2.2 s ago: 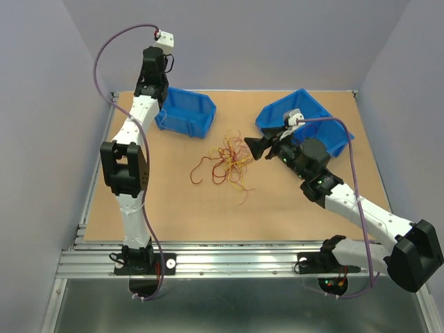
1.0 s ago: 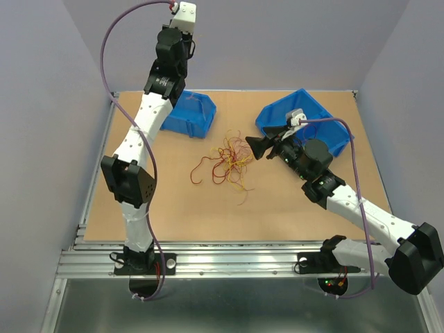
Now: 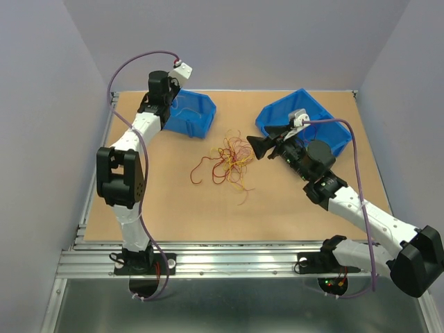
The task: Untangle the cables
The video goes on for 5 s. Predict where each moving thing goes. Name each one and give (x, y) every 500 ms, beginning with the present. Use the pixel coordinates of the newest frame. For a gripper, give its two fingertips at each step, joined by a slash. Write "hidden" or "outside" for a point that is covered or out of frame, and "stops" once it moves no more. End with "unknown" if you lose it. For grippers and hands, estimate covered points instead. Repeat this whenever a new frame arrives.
small blue bin: (183, 112) (183, 112) (183, 112) (183, 112) (183, 112) (183, 112) (183, 112) (183, 113) (181, 120) (180, 124) (180, 125)
thin pale orange cable: (184, 110) (184, 115) (184, 117) (184, 117) (184, 117) (186, 107) (188, 111) (191, 114) (189, 123) (187, 128) (185, 130)
robot's left gripper: (165, 87)/(165, 87) (166, 81)/(180, 94) (173, 80)/(191, 93) (163, 131)/(181, 142) (176, 134)/(176, 134) (181, 101)/(181, 101) (180, 101)/(180, 101) (173, 109)/(174, 110) (177, 120)/(181, 123) (170, 113)/(182, 120) (164, 104)/(181, 111)
robot's right gripper: (247, 135)/(264, 126) (242, 137)/(259, 130) (230, 150)/(245, 145) (234, 155)/(248, 150) (234, 153)/(249, 148) (235, 154)/(249, 148) (235, 154)/(249, 148) (235, 154)/(249, 148) (232, 165)/(246, 160) (231, 169)/(245, 164) (231, 168)/(245, 163)

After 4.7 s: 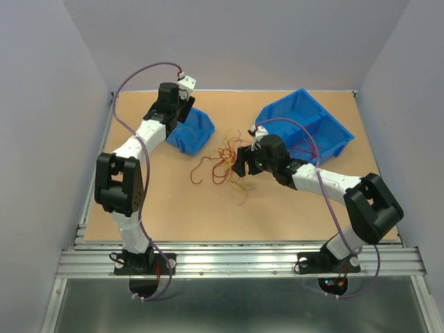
thin pale orange cable: (185, 130) (186, 130) (185, 129) (179, 123) (178, 124) (180, 128) (183, 131) (188, 130) stops
robot's left gripper: (165, 104)/(181, 112) (167, 102)/(183, 109) (173, 105)/(177, 107) (164, 114)/(164, 114) (166, 111)/(166, 111) (170, 124)/(181, 127) (162, 101)/(183, 108) (201, 129)/(217, 145) (222, 146)/(233, 163) (227, 147)/(237, 164) (233, 158)/(235, 162)
robot's right gripper: (231, 169)/(245, 164) (231, 168)/(245, 163) (231, 168)/(245, 163) (231, 167)/(245, 162) (231, 165)/(245, 160) (231, 165)/(245, 160) (233, 165)/(248, 161) (243, 156)/(259, 157) (269, 147)/(285, 154) (268, 143)/(283, 149) (269, 140)/(285, 145)

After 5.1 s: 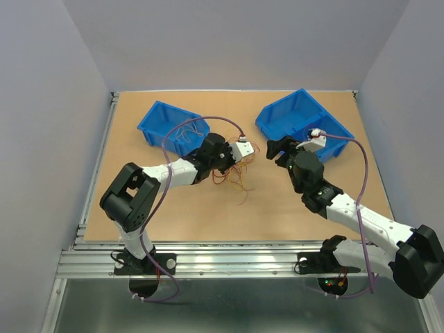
yellow cable: (237, 164) (234, 163) (231, 162) (222, 135) (214, 99) (192, 94) (173, 104) (203, 118) (219, 126) (219, 130) (227, 143)
thick dark red cable: (217, 165) (216, 168) (214, 172) (215, 177) (221, 180) stops
thin light red cable: (241, 160) (237, 167) (233, 174) (229, 181) (232, 182) (236, 179) (236, 179) (233, 185) (232, 189) stops
robot's left gripper: (234, 160)/(234, 160) (245, 135)/(245, 135) (232, 128)/(232, 128) (238, 76)/(238, 76) (185, 45)/(185, 45) (94, 33)/(94, 33) (119, 40)/(119, 40) (194, 75)/(194, 75) (196, 81)/(196, 81) (185, 84)/(185, 84) (221, 101)/(221, 101)
robot's right gripper: (269, 140)/(285, 145) (268, 142)/(284, 147) (246, 152)/(262, 148) (235, 167)/(247, 161) (250, 153)/(250, 153) (274, 146)/(274, 146) (252, 152)/(266, 151) (232, 167)/(244, 154) (232, 164)/(244, 154) (230, 168)/(237, 160) (247, 152)/(247, 152)

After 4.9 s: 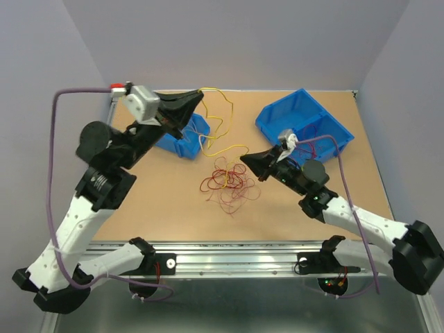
yellow cable: (219, 133) (255, 180) (253, 178) (241, 167) (239, 166) (237, 165) (236, 164) (246, 167) (245, 171) (242, 175) (239, 179)
robot's left gripper: (207, 92)/(207, 92) (244, 149)/(244, 149) (236, 138)/(236, 138) (212, 123)/(212, 123) (208, 119)/(208, 119) (207, 119)/(207, 119) (215, 126)/(215, 126) (246, 154)/(246, 154) (247, 154)/(248, 154) (244, 151)/(245, 153) (242, 147)/(243, 148)
robot's right gripper: (239, 157)/(239, 157) (257, 147)/(257, 147) (241, 163)/(258, 156) (248, 151)/(267, 151) (259, 158)/(271, 161) (257, 164)/(268, 166) (261, 162)/(261, 162) (269, 142)/(269, 142) (250, 149)/(250, 149) (243, 153)/(243, 153) (243, 156)/(243, 156)

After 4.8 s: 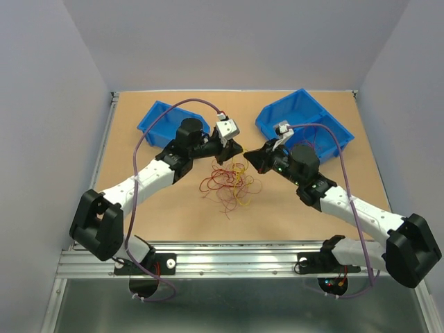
yellow cable: (240, 178) (237, 182) (234, 170) (215, 123) (187, 111) (176, 119) (177, 132) (173, 133) (172, 133) stops
robot's left gripper: (243, 148)/(243, 150) (243, 148)/(243, 149) (242, 139)/(242, 139) (221, 71)/(221, 71) (186, 62)/(186, 62) (175, 80)/(175, 80) (173, 116)/(173, 116) (169, 127)/(170, 127) (152, 98)/(163, 102) (142, 101)/(167, 111) (210, 139)/(225, 158)
robot's right gripper: (243, 155)/(243, 155) (243, 156)/(243, 156) (244, 146)/(244, 146) (233, 80)/(233, 80) (196, 88)/(196, 88) (179, 96)/(179, 96) (179, 114)/(179, 114) (178, 128)/(178, 128) (175, 123)/(181, 119) (197, 130)/(212, 122) (242, 163)/(262, 157)

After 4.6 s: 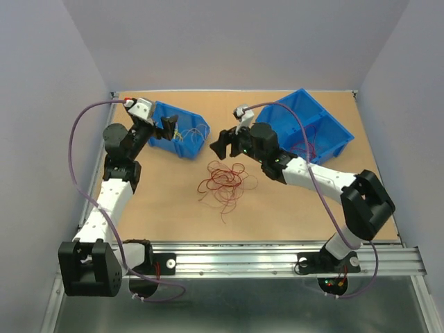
thick dark red cable: (222, 178) (222, 178) (222, 178) (222, 178) (222, 178) (223, 179) (226, 176) (227, 168) (201, 155) (169, 147) (204, 151)
thin light red cable: (227, 190) (227, 190) (227, 190) (227, 190) (227, 190) (227, 191) (228, 189) (227, 189) (216, 188) (202, 190) (206, 194)
robot's left gripper: (155, 104)/(178, 115) (217, 144)/(230, 164) (235, 159)/(243, 176) (236, 164)/(237, 165) (228, 153)/(239, 169) (232, 175)/(234, 179) (232, 164)/(232, 164) (240, 154)/(240, 154) (202, 61)/(202, 61) (141, 80)/(141, 80) (201, 109)/(201, 109)
robot's right gripper: (209, 145)/(224, 137) (249, 159)/(269, 154) (261, 160)/(282, 158) (261, 161)/(283, 159) (263, 162)/(284, 160) (264, 162)/(285, 160) (252, 172)/(271, 164) (228, 183)/(239, 171) (223, 172)/(226, 168) (227, 173)/(239, 160) (225, 185)/(235, 166)

